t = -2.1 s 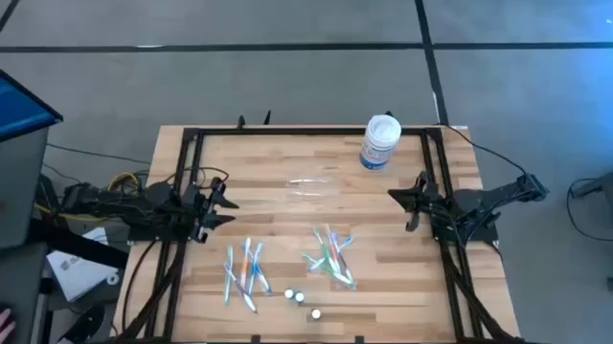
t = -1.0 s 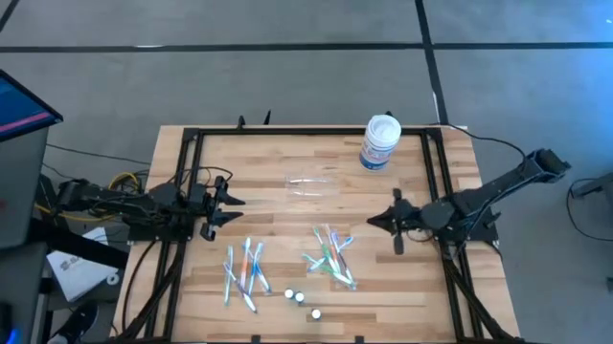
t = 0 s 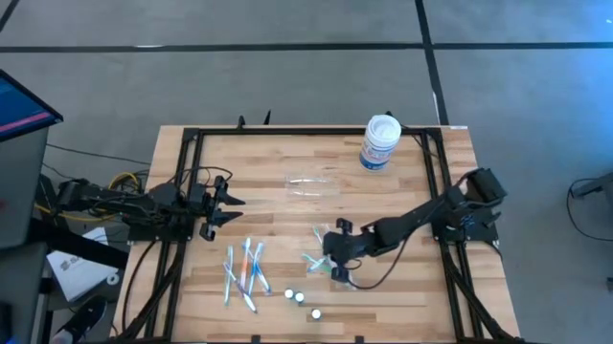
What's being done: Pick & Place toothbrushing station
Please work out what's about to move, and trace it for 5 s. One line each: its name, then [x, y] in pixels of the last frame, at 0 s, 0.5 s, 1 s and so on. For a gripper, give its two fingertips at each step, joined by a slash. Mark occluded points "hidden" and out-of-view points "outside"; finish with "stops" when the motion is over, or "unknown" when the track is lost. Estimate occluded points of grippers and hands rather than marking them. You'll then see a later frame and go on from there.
teal and white toothbrush: [329, 269] [329, 269] [328, 269] [326, 268] [323, 267] [317, 266] [313, 267] [313, 266] [309, 262] [299, 254] [288, 244]
robot's right gripper: [323, 255]/[323, 254] [319, 262]/[319, 256] [318, 265]/[319, 256] [310, 269]/[311, 260] [309, 267]/[310, 262] [309, 266]/[309, 265] [304, 266]/[304, 265] [304, 265]/[304, 264] [305, 264]/[305, 263] [294, 253]/[294, 253] [277, 241]/[277, 241]

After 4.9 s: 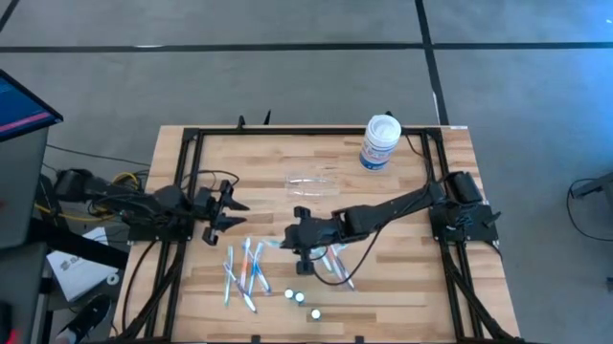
teal and white toothbrush: [291, 247] [278, 232] [273, 228] [272, 227] [271, 227] [272, 227] [272, 227] [272, 226] [273, 226] [274, 213] [282, 186]
robot's left gripper: [250, 210]/[248, 219] [255, 212]/[252, 221] [266, 213]/[263, 223] [269, 217]/[267, 226] [267, 219]/[265, 226] [267, 219]/[264, 227] [266, 220]/[265, 224] [265, 223]/[265, 223] [267, 223]/[267, 224] [270, 209]/[270, 210] [277, 180]/[277, 181]
robot's right gripper: [281, 244]/[281, 244] [267, 227]/[267, 226] [263, 221]/[263, 221] [262, 221]/[262, 221] [262, 220]/[262, 219] [263, 221]/[263, 220] [262, 221]/[263, 220] [266, 231]/[266, 223] [274, 228]/[274, 218] [300, 225]/[300, 216] [312, 225]/[312, 217]

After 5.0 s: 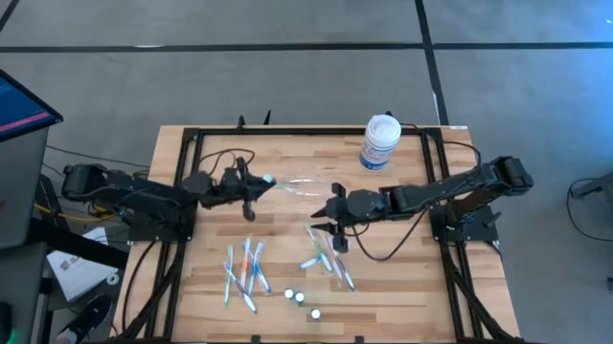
teal and white toothbrush: [282, 186] [284, 169] [287, 175] [290, 177] [291, 173] [292, 170] stops
robot's left gripper: [277, 180]/[277, 181] [282, 162]/[283, 163] [287, 168]/[287, 169] [289, 170]/[290, 171] [285, 162]/[288, 166] [280, 151]/[286, 160] [284, 172]/[287, 182] [288, 190]/[289, 200] stops
robot's right gripper: [312, 225]/[312, 217] [312, 226]/[313, 218] [312, 226]/[312, 217] [312, 226]/[312, 217] [312, 226]/[312, 217] [312, 226]/[312, 218] [323, 230]/[323, 222] [336, 242]/[338, 235] [340, 247]/[343, 241] [330, 253]/[333, 247] [329, 253]/[331, 247]

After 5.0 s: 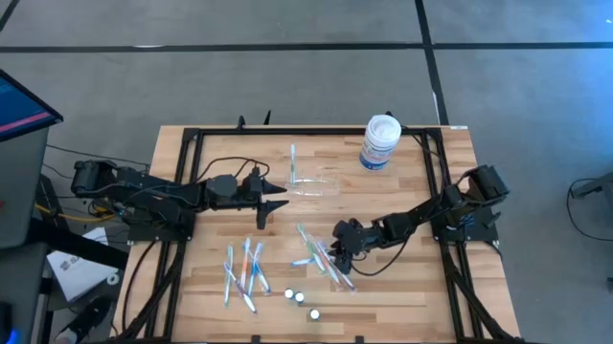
purple and white toothbrush: [336, 266] [337, 268] [332, 269] [330, 260] [325, 246] [314, 227] [307, 217] stops
robot's left gripper: [287, 191]/[289, 201] [287, 191]/[289, 201] [287, 191]/[289, 201] [287, 191]/[289, 201] [287, 190]/[289, 200] [291, 197]/[291, 207] [296, 202]/[295, 213] [302, 202]/[300, 213] [302, 206]/[301, 212] stops
robot's right gripper: [329, 253]/[331, 247] [325, 257]/[327, 251] [322, 255]/[322, 255] [319, 249]/[319, 249] [316, 234]/[316, 234] [307, 217]/[307, 217] [302, 209]/[302, 209] stops

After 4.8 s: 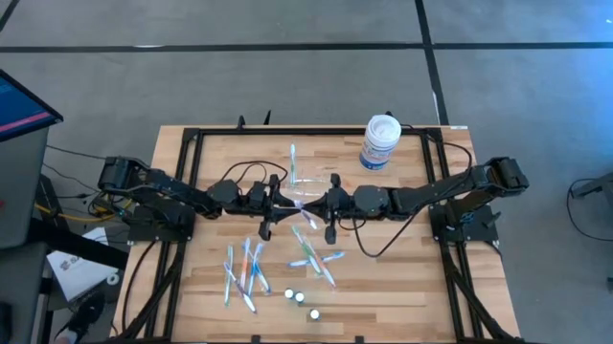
purple and white toothbrush: [306, 215] [306, 215] [302, 209] [297, 187] [292, 172] [291, 173] [292, 174] [292, 175] [291, 173] stops
robot's left gripper: [302, 208]/[301, 212] [301, 210]/[301, 211] [299, 201]/[299, 201] [292, 174]/[292, 174] [288, 161]/[288, 161] [288, 162]/[288, 163] [291, 168]/[291, 168] [291, 169]/[292, 170] [289, 166]/[292, 169] [284, 158]/[291, 167] [280, 154]/[288, 163]
robot's right gripper: [302, 205]/[302, 205] [302, 209]/[302, 207] [305, 212]/[306, 205] [308, 225]/[308, 217] [308, 229]/[308, 221] stops

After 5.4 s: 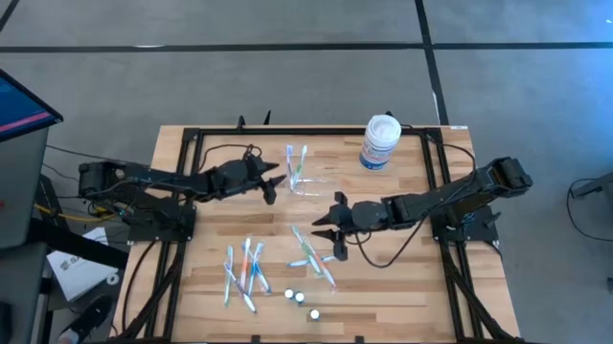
orange and white toothbrush: [320, 263] [320, 263] [320, 263] [320, 263] [320, 263] [320, 263] [319, 263] [319, 263] [318, 261] [317, 252] [316, 241]
robot's left gripper: [280, 166]/[286, 176] [286, 186]/[290, 197] [288, 194]/[291, 206] stops
robot's right gripper: [312, 234]/[313, 227] [311, 245]/[312, 238] [312, 248]/[314, 241] [312, 246]/[314, 240] [310, 248]/[312, 242] [310, 248]/[312, 242] [310, 250]/[312, 244] [310, 250]/[312, 244] [308, 252]/[310, 247] [308, 249]/[308, 249] [306, 236]/[306, 236]

